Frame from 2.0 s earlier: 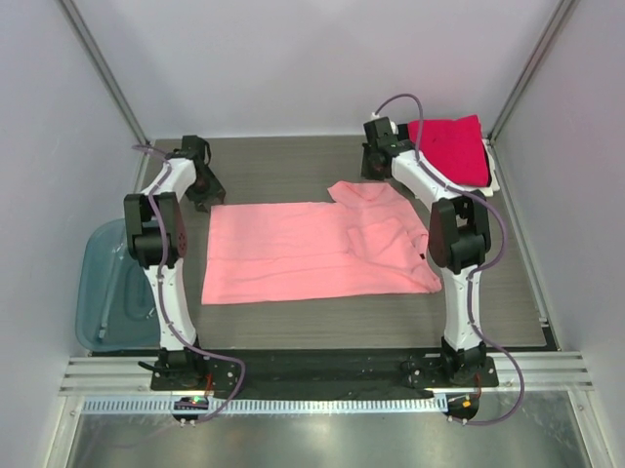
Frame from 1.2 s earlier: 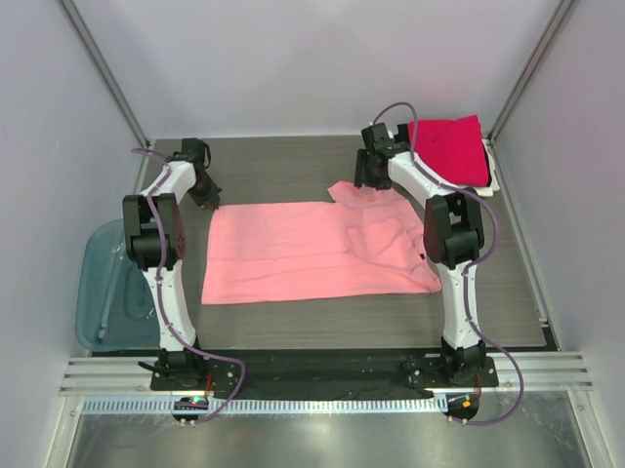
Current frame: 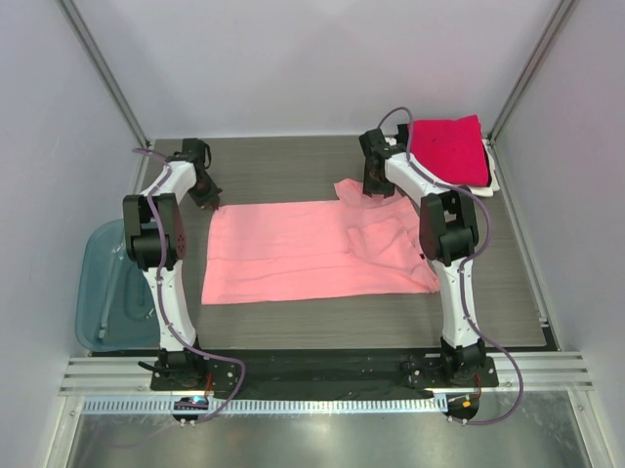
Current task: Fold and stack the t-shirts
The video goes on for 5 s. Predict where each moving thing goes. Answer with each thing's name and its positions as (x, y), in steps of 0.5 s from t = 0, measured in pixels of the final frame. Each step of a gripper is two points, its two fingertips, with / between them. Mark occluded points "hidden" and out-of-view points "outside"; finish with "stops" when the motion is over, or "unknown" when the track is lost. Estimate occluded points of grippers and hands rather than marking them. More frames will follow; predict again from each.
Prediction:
pink t-shirt: (322, 248) (322, 248) (322, 248) (322, 247) (322, 246) (322, 248) (322, 260) stops
robot's left gripper: (217, 208)/(217, 208) (217, 208)/(217, 208) (217, 209)/(217, 209) (217, 209)/(217, 209) (215, 206)/(215, 206) (210, 217)/(210, 217) (206, 235)/(206, 235) (203, 256)/(205, 254) (196, 266)/(210, 253) (208, 260)/(222, 250) (201, 265)/(216, 255)
robot's right gripper: (371, 195)/(383, 196) (370, 199)/(380, 199) (375, 201)/(375, 201) (376, 186)/(376, 186) (383, 172)/(383, 172) (401, 187)/(401, 187) (415, 215)/(415, 215) (423, 256)/(429, 258) (397, 244)/(415, 251) (365, 241)/(379, 245) (370, 242)/(381, 244)

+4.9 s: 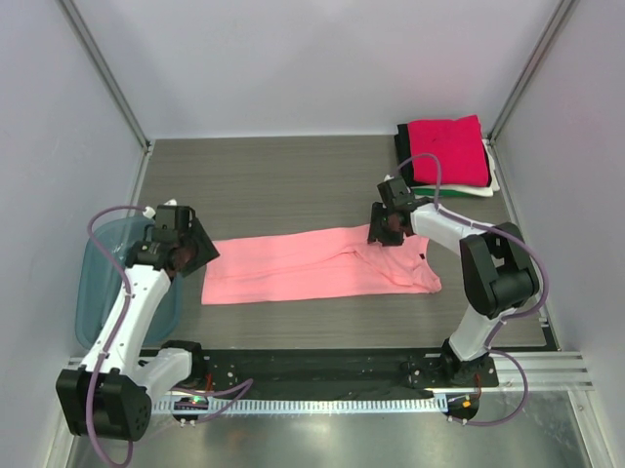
pink t-shirt: (322, 264) (322, 264) (322, 264) (322, 264) (319, 260) (308, 253) (328, 253) stops
robot's left gripper: (201, 264)/(216, 254) (200, 265)/(215, 255) (199, 265)/(215, 255) (225, 259)/(241, 252) (245, 259)/(259, 255) (260, 283)/(273, 278) (317, 328)/(330, 324) (297, 318)/(315, 312) (278, 321)/(298, 315) (279, 333)/(298, 327) (285, 341)/(300, 336)
robot's right gripper: (370, 242)/(382, 244) (372, 246)/(372, 246) (363, 271)/(372, 271) (372, 256)/(388, 259) (382, 255)/(400, 261) (348, 199)/(364, 204) (318, 166)/(333, 171) (312, 162)/(333, 169) (354, 214)/(382, 220) (362, 337)/(384, 341) (358, 342)/(369, 344)

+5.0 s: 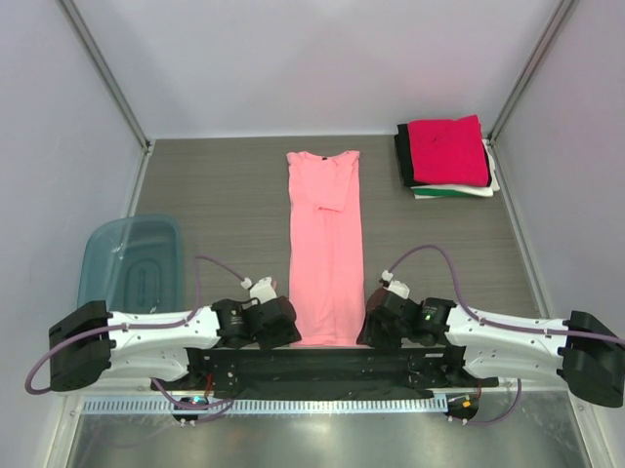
pink t-shirt: (327, 249) (327, 249) (326, 251) (325, 226) (325, 217) (325, 212) stops
robot's left gripper: (285, 341)/(300, 336) (293, 338)/(295, 337) (293, 337)/(293, 337) (290, 296)/(290, 296) (287, 237)/(287, 237) (292, 209)/(292, 209) (291, 210)/(292, 210) (271, 187)/(283, 180) (252, 245)/(263, 240) (231, 267)/(244, 262) (250, 264)/(265, 257)
robot's right gripper: (358, 342)/(370, 344) (362, 341)/(365, 342) (367, 337)/(367, 337) (362, 291)/(362, 291) (368, 233)/(368, 233) (364, 213)/(364, 213) (360, 209)/(360, 209) (351, 166)/(369, 171) (324, 236)/(341, 236) (317, 210)/(334, 209) (343, 183)/(363, 185)

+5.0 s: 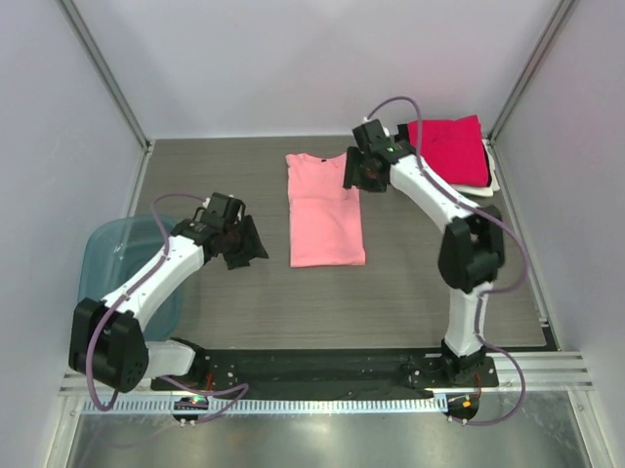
pink t-shirt: (325, 210) (325, 210) (325, 210) (325, 210) (326, 211) (327, 216) (335, 246) (336, 254) (335, 253) (334, 246) (334, 242)
robot's left gripper: (253, 263)/(268, 256) (277, 263)/(291, 254) (282, 268)/(294, 259) (290, 265)/(297, 260) (293, 265)/(295, 264) (297, 267)/(297, 267) (310, 288)/(310, 288) (299, 273)/(299, 273) (287, 241)/(287, 241) (292, 213)/(292, 213) (280, 199)/(292, 192)
robot's right gripper: (346, 188)/(366, 190) (356, 265)/(373, 271) (358, 257)/(364, 261) (354, 257)/(364, 261) (358, 261)/(365, 264) (363, 270)/(363, 270) (380, 286)/(380, 286) (392, 268)/(392, 268) (381, 240)/(381, 240) (374, 216)/(374, 216) (361, 192)/(379, 197)

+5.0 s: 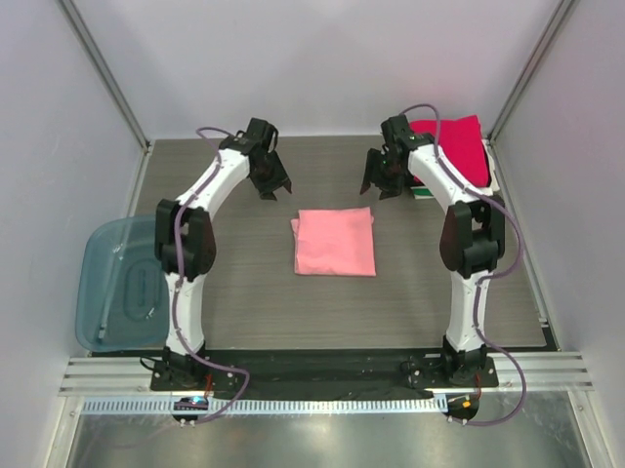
pink t-shirt: (334, 242) (334, 242) (331, 247) (312, 258) (301, 264) (300, 264) (299, 265) (356, 220) (407, 176) (430, 141) (439, 140)
robot's left gripper: (280, 198)/(291, 191) (320, 244)/(328, 240) (311, 269)/(316, 267) (277, 277)/(284, 276) (250, 251)/(271, 249) (213, 269)/(235, 266) (207, 270)/(231, 266) stops
robot's right gripper: (361, 193)/(379, 197) (343, 259)/(353, 263) (347, 273)/(354, 277) (351, 295)/(362, 300) (336, 245)/(361, 252) (333, 238)/(353, 245) (333, 245)/(333, 245) (364, 197)/(364, 197) (412, 146)/(412, 145) (442, 103)/(442, 103) (450, 108)/(451, 108)

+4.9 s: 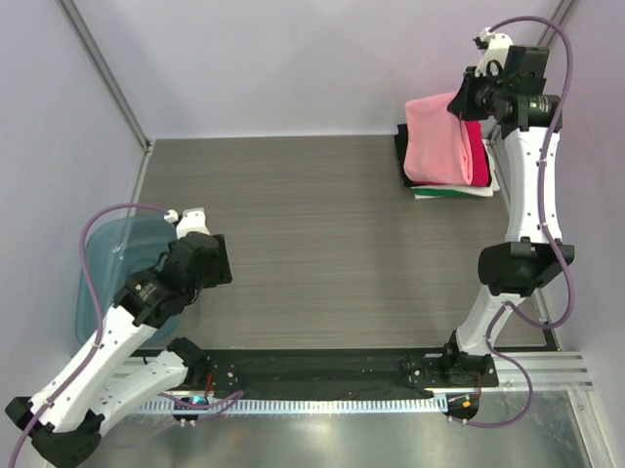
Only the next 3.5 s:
pink t-shirt: (438, 139) (444, 144) (444, 150) stops
robot's right gripper: (450, 106)/(451, 106) (459, 110)/(459, 109) (460, 118)/(460, 118) (471, 131)/(472, 131) (468, 129)/(491, 140) (507, 81)/(539, 99) (450, 162)/(473, 181) (414, 238)/(435, 256)

